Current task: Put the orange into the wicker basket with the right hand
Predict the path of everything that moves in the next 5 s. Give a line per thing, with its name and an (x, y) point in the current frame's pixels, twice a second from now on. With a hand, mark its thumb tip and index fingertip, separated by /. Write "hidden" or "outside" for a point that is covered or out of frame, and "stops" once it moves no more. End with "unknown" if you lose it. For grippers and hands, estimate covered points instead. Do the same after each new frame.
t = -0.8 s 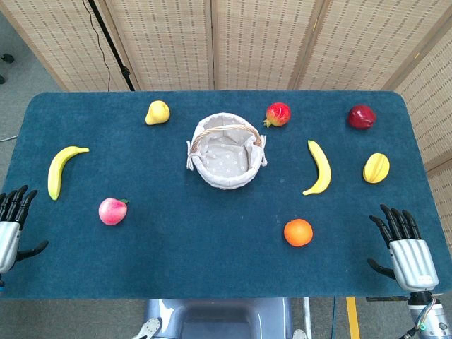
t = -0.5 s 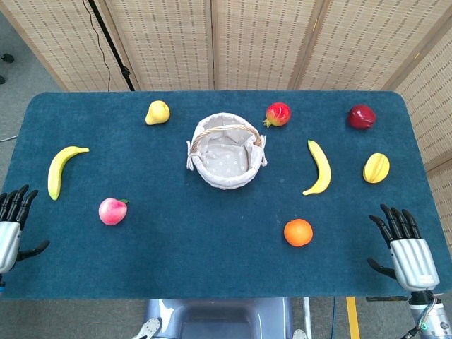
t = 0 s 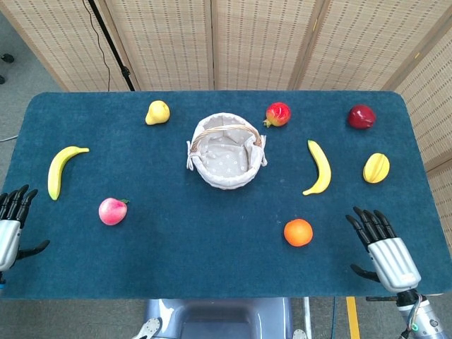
orange: (298, 232) (298, 232) (298, 232) (299, 234) (302, 234) (308, 220) (290, 210) (251, 197) (230, 166) (221, 153) (224, 145)
left robot hand: (49, 241)/(37, 190) (48, 241)/(35, 190) (47, 241)/(33, 190) (46, 240)/(32, 189) (46, 240)/(31, 189) (47, 240)/(31, 189) (46, 240)/(31, 189) (38, 244)/(20, 193) (27, 249)/(6, 200) (23, 251)/(0, 201) (23, 251)/(0, 201)
right robot hand: (351, 266)/(346, 216) (309, 267)/(295, 219) (301, 256)/(286, 210) (296, 251)/(287, 216) (295, 248)/(292, 222) (301, 233)/(297, 207) (287, 225)/(277, 204) (250, 211)/(235, 198) (228, 179)/(213, 168) (217, 167)/(203, 152) (214, 170)/(193, 147)

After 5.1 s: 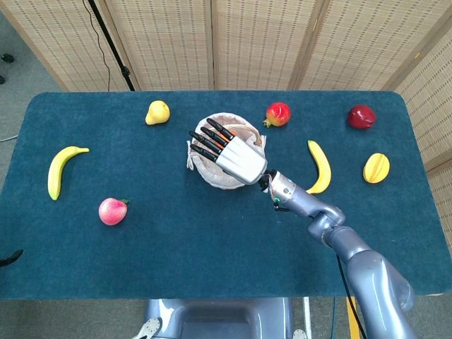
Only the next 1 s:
orange: (225, 143) (220, 167) (222, 168)
left robot hand: (23, 251)/(0, 201) (28, 249)/(5, 199) (37, 248)/(19, 198)
right robot hand: (214, 171)/(191, 146) (266, 198)/(248, 167) (343, 234)/(340, 200)

